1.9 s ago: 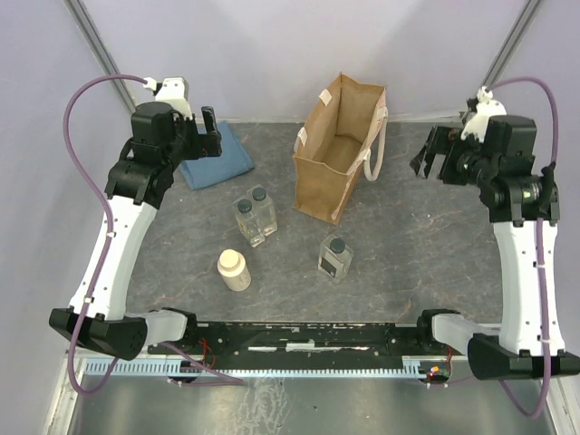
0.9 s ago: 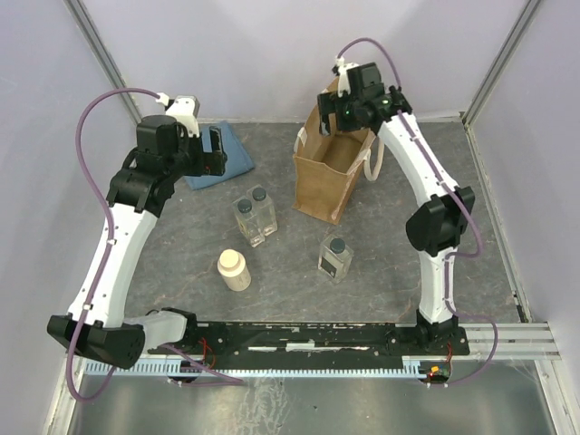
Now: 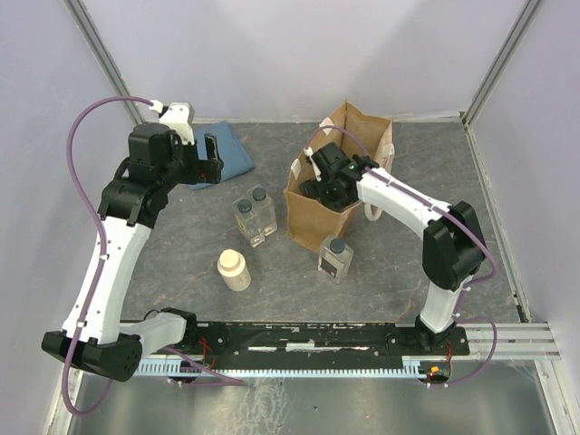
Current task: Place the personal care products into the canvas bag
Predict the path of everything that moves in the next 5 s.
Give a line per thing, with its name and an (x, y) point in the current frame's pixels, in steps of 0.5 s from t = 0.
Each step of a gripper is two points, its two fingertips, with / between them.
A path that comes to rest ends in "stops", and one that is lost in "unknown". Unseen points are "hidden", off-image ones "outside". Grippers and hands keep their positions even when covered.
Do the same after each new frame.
brown canvas bag: (338, 179) (323, 190) stops
clear square bottle with black label: (335, 258) (334, 266) (334, 266) (334, 266) (334, 266) (333, 266) (332, 265) (332, 261) (338, 257) (337, 231) (330, 199)
robot's left gripper: (187, 160)/(222, 163) (194, 167)/(227, 170) (208, 168)/(239, 174) (228, 168)/(257, 176) (226, 169)/(256, 176) (226, 171)/(255, 179) (224, 172)/(254, 180) (223, 174)/(253, 181) (225, 176)/(254, 184) (241, 171)/(268, 182) (262, 180)/(285, 189)
robot's right gripper: (317, 217)/(343, 205) (308, 227)/(334, 212) (322, 188)/(353, 172) (348, 251)/(367, 221) (346, 278)/(350, 243) (336, 273)/(339, 239) (328, 269)/(331, 235) (325, 267)/(327, 251) (338, 270)/(345, 255) (331, 211)/(344, 196) (321, 165)/(337, 153)

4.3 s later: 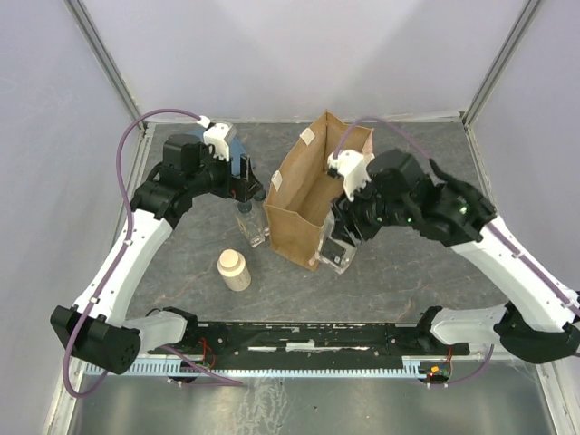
clear square bottle with black label: (339, 242) (332, 209) (324, 189) (311, 219) (308, 225) stops
robot's left gripper: (234, 177)/(262, 186) (258, 177)/(283, 187) (269, 184)/(275, 186) (271, 187)/(274, 188) (272, 187)/(274, 188) (270, 186)/(273, 188) (251, 179)/(280, 189) (197, 187)/(232, 193) (184, 208)/(220, 214) (185, 212)/(221, 219) (186, 214)/(221, 221)
robot's right gripper: (332, 233)/(345, 218) (321, 177)/(336, 163) (314, 179)/(328, 169) (297, 214)/(309, 204) (300, 218)/(313, 208) (299, 213)/(321, 198) (301, 175)/(333, 156) (270, 161)/(295, 140) (257, 173)/(275, 155) (251, 190)/(267, 172) (251, 202)/(267, 183)

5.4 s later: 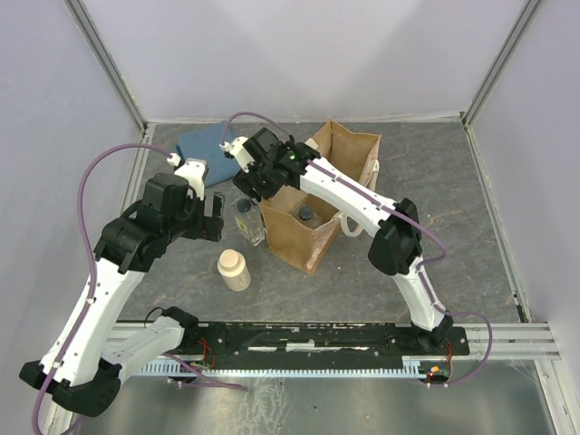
brown canvas bag: (320, 196) (317, 196) (323, 196) (334, 198) stops
clear bottle with dark cap: (263, 210) (263, 210) (269, 204) (285, 184) (290, 175) (328, 134) (364, 163) (347, 197) (332, 214) (326, 218) (324, 218)
robot's left gripper: (186, 216)/(221, 222) (187, 216)/(222, 223) (189, 217)/(224, 224) (197, 219)/(230, 226) (216, 209)/(247, 218) (251, 185)/(277, 194) (284, 184)/(308, 195) (291, 191)/(292, 192) (287, 193)/(289, 194) stops
robot's right gripper: (254, 203)/(267, 186) (255, 204)/(265, 191) (264, 201)/(274, 188) (274, 175)/(286, 162) (278, 167)/(291, 154) (313, 116)/(331, 103) (354, 144)/(373, 131) (329, 182)/(345, 172) (322, 211)/(337, 202) (316, 212)/(331, 204) (314, 205)/(338, 193)

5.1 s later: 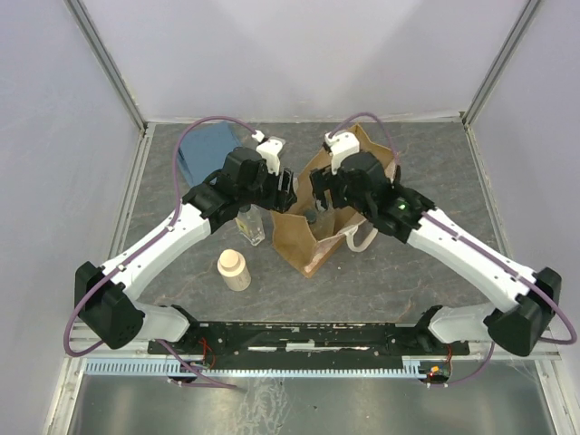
clear bottle with yellow label: (248, 222) (248, 222) (248, 222) (248, 222) (248, 222) (248, 222) (244, 218) (241, 185) (262, 140) (310, 161) (339, 173)
robot's left gripper: (277, 191)/(297, 200) (252, 169)/(284, 179) (210, 198)/(246, 200) (222, 204)/(252, 186) (223, 222)/(248, 202) (231, 220)/(246, 207) (232, 214)/(247, 205) (221, 168)/(239, 165) (247, 122)/(267, 125) (302, 137)/(317, 145) (327, 154)/(341, 162)
robot's right gripper: (315, 192)/(343, 179) (330, 184)/(364, 171) (342, 192)/(377, 181) (358, 198)/(395, 188) (363, 203)/(400, 192) (366, 202)/(402, 192) (376, 191)/(412, 185) (377, 178)/(406, 176) (383, 180)/(384, 180) stops

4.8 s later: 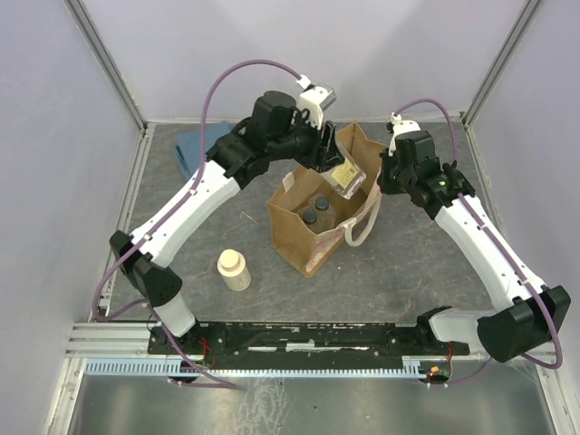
clear bottle with yellow label: (343, 171) (331, 177) (338, 194) (336, 201) stops
robot's left gripper: (329, 149)/(343, 158) (325, 158)/(340, 168) (331, 180)/(344, 191) (327, 190)/(339, 201) (325, 182)/(346, 201) (305, 137)/(337, 156) (220, 207)/(256, 214) (204, 252)/(238, 256) (217, 262)/(245, 265) stops

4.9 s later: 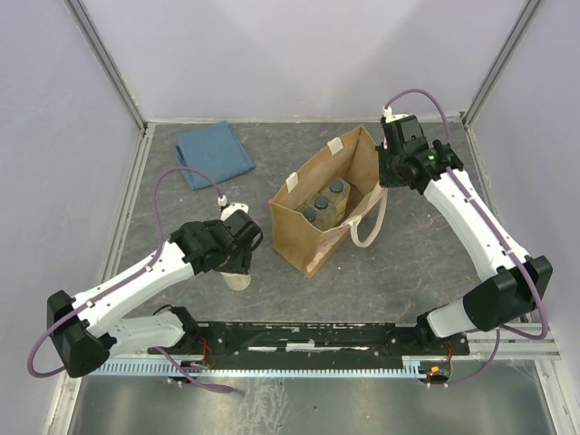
cream plastic bottle: (234, 270) (235, 269) (245, 226) (254, 180) (288, 164) (331, 162) (349, 164) (351, 170) (350, 182) (350, 187) (352, 190)
robot's left gripper: (220, 262)/(243, 265) (225, 259)/(244, 261) (224, 255)/(243, 257) (233, 179)/(255, 181) (271, 144)/(292, 150) (318, 138)/(337, 145) (342, 138)/(360, 145) (349, 148)/(366, 156) (345, 163)/(360, 170) (343, 169)/(362, 178) (342, 137)/(372, 150)
robot's right gripper: (385, 180)/(387, 180) (385, 180)/(387, 180) (386, 181)/(387, 181) (386, 182)/(388, 182) (386, 183)/(388, 183) (377, 183)/(385, 183) (379, 175)/(412, 171) (412, 172)/(452, 170) (410, 180)/(449, 177) (405, 183)/(445, 179) (397, 183)/(435, 179)

